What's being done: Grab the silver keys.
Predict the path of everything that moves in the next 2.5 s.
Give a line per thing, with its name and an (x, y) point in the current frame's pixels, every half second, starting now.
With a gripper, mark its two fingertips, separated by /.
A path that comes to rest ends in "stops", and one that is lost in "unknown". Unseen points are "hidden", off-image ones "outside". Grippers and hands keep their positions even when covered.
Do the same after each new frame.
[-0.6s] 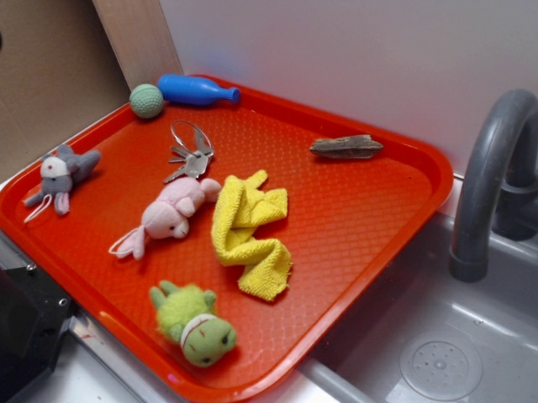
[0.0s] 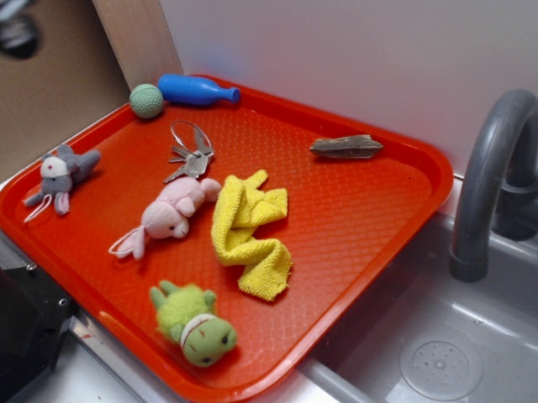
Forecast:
silver keys on a ring: (192, 155) (192, 155) (192, 155) (192, 155) (191, 156) (161, 134)
robot's right gripper: outside/(22, 48) (52, 52)/(107, 47) (124, 127)/(171, 99) (161, 158)/(206, 136) (174, 156)/(195, 147) (141, 80)/(153, 78)

